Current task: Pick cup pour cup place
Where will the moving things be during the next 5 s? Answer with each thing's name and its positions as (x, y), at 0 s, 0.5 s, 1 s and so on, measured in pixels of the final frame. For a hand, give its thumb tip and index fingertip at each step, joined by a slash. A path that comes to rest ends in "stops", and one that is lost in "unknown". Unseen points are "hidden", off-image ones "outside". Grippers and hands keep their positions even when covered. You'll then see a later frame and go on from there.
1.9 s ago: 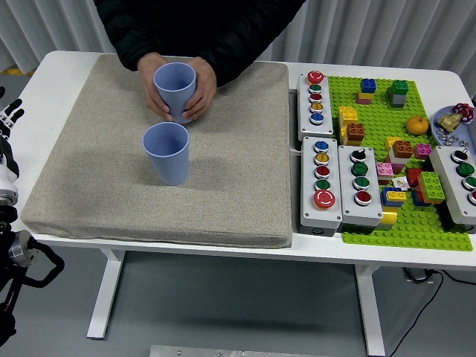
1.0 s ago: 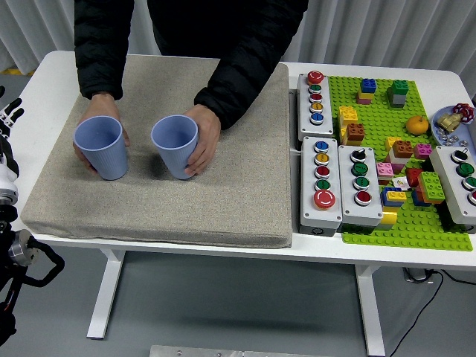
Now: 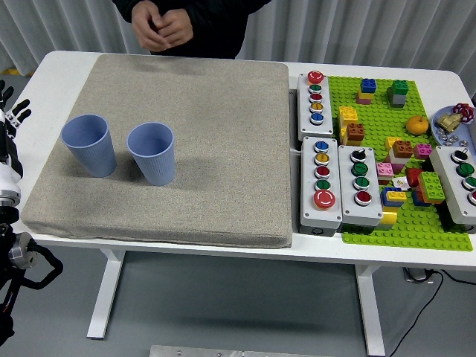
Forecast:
white robot hand: (29, 112)/(3, 82) (56, 105)/(22, 83) (59, 117)/(19, 89) (49, 112)/(20, 93) (44, 108)/(26, 95) (58, 122)/(34, 101) (76, 140)/(42, 112) (77, 144)/(47, 117) (77, 144)/(50, 118) (81, 142)/(51, 115) (83, 142)/(55, 118)
human hand on the left: (161, 26)/(168, 43) outside outside outside outside outside outside outside outside outside (184, 0)/(190, 1)

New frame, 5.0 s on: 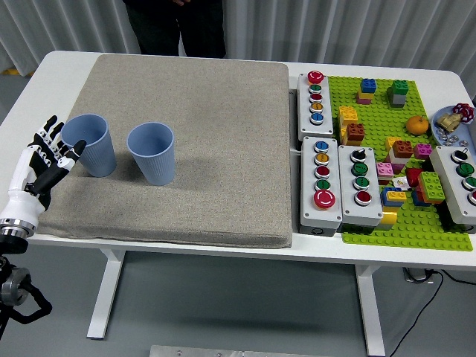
white robot hand: (83, 142)/(55, 118) (88, 145)/(59, 119) (95, 154)/(64, 123) (98, 157)/(65, 123) (103, 158)/(69, 128) (107, 160)/(73, 132) (110, 160)/(75, 133) (111, 158)/(77, 132) (113, 156)/(79, 133) (110, 152)/(80, 133) (107, 150)/(80, 133)
human hand on the left: (184, 0)/(190, 1) (189, 0)/(199, 3) (201, 0)/(210, 6) (207, 0)/(216, 6) (207, 0)/(216, 6) (206, 0)/(216, 6) (206, 0)/(216, 6) (206, 0)/(216, 6) (199, 0)/(207, 7) stops
human hand on the right: outside (170, 1)/(168, 9) (178, 3)/(176, 10) (182, 3)/(180, 10) (181, 3)/(179, 10) (181, 3)/(178, 10) (181, 3)/(178, 10) (181, 3)/(178, 10) (187, 16)/(193, 19) stops

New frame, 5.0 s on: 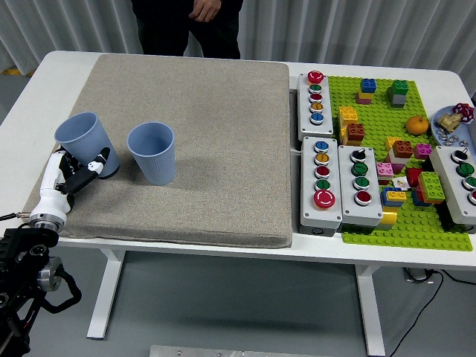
blue ribbed cup: (88, 144) (80, 141) (78, 141) (80, 142) (78, 137) (57, 110) (64, 90) (93, 99) (111, 104) (113, 105) (118, 109)
white robot hand: (107, 150)/(80, 133) (100, 147)/(72, 131) (99, 147)/(71, 132) (100, 147)/(72, 132) (100, 144)/(70, 127) (84, 123)/(46, 97) (88, 113)/(49, 71) (108, 125)/(88, 74) (118, 130)/(112, 73) (116, 129)/(117, 73) (117, 131)/(124, 77)
human hand on the right: (190, 16)/(196, 20) (190, 17)/(196, 21) (174, 7)/(180, 11) stops

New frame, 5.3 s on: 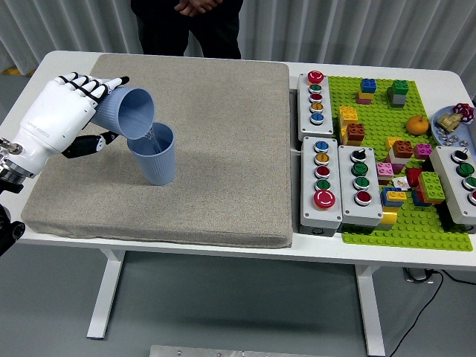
blue ribbed cup: (121, 112) (120, 112) (121, 117) (124, 116) (122, 108) (122, 111) (122, 110) (115, 100) (88, 82) (68, 93) (75, 131)
white robot hand: (118, 132)/(128, 79) (117, 132)/(126, 79) (117, 137)/(127, 86) (119, 135)/(131, 84) (117, 127)/(129, 75) (117, 130)/(129, 78) (116, 130)/(129, 78) (113, 122)/(120, 68) (98, 106)/(84, 53) (88, 110)/(58, 74) (97, 138)/(68, 120)
human hand on the left: (197, 1)/(206, 10) (197, 1)/(206, 10) (197, 1)/(206, 10) (197, 1)/(206, 10) (198, 1)/(207, 10) (199, 2)/(208, 11) (201, 3)/(210, 12) (206, 3)/(215, 12) (209, 7)/(217, 16) (209, 19)/(214, 29) (207, 36)/(210, 44)
human hand on the right: (175, 9)/(181, 13) (175, 10)/(181, 14) (174, 10)/(180, 14) (174, 10)/(180, 14) (176, 10)/(181, 14) (176, 10)/(182, 15) (178, 11)/(184, 15) (185, 11)/(191, 16) (189, 15)/(195, 20) (208, 19)/(210, 26) (233, 22)/(229, 32)

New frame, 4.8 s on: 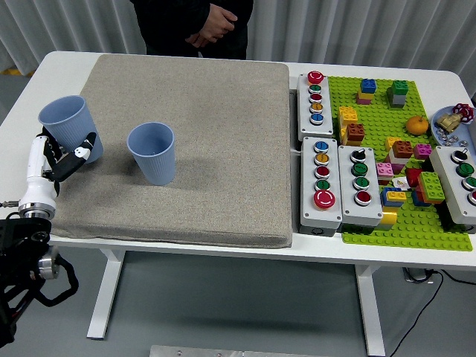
blue ribbed cup: (72, 129) (79, 135) (86, 144) (91, 147) stops
white robot hand: (94, 135)/(64, 118) (102, 142)/(73, 124) (109, 153)/(79, 131) (114, 157)/(83, 133) (116, 156)/(84, 132) (120, 154)/(85, 128) (120, 147)/(82, 118) (118, 151)/(80, 120) (111, 152)/(72, 120) (101, 156)/(60, 122) (89, 144)/(45, 108)
human hand on the left: (209, 32)/(211, 41) (205, 42)/(207, 50) (219, 35)/(222, 43) (210, 35)/(214, 44) (202, 35)/(203, 45) (181, 44)/(183, 52) (144, 60)/(151, 63) (167, 56)/(171, 64) (72, 17)/(54, 24) (44, 20)/(31, 36) (88, 68)/(75, 82)
human hand on the right: (236, 18)/(231, 28) (228, 29)/(226, 37) (210, 32)/(206, 43) (204, 25)/(203, 40) (207, 33)/(207, 44) (200, 39)/(203, 47) (201, 41)/(205, 48) (203, 42)/(209, 49) (203, 39)/(208, 46) (199, 40)/(205, 46) (197, 43)/(203, 49)

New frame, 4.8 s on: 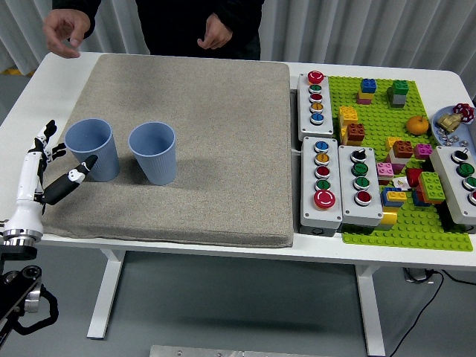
blue ribbed cup: (93, 149) (93, 149) (110, 106) (141, 89) (156, 85) (203, 64) (220, 85) (182, 129) (170, 141) (172, 139) (173, 138)
blue ribbed cup: (154, 152) (154, 152) (154, 152) (154, 152) (154, 152) (154, 152) (154, 152) (127, 137) (98, 135) stops
white robot hand: (95, 157)/(53, 121) (80, 123)/(34, 87) (45, 76)/(10, 56) (35, 60)/(2, 42) (36, 61)/(2, 42) (35, 62)/(2, 44) (33, 62)/(0, 45) (30, 61)/(0, 45) (31, 62)/(0, 46) (29, 62)/(0, 47) (28, 63)/(1, 50)
human hand on the left: (76, 45)/(78, 55) (106, 103)/(71, 123) (131, 86)/(93, 113) (144, 75)/(150, 97) (140, 73)/(184, 78) (186, 60)/(204, 93) (167, 112)/(121, 143) (152, 131)/(109, 150) (123, 129)/(80, 147) (124, 134)/(82, 150) (125, 137)/(85, 153)
human hand on the right: (199, 42)/(205, 48) (194, 46)/(200, 52) (188, 46)/(195, 51) (186, 44)/(194, 50) (187, 44)/(195, 50) (210, 36)/(233, 72) (216, 65)/(237, 95) (190, 108)/(197, 140) (178, 123)/(184, 152) (183, 123)/(186, 151) (187, 123)/(189, 150)

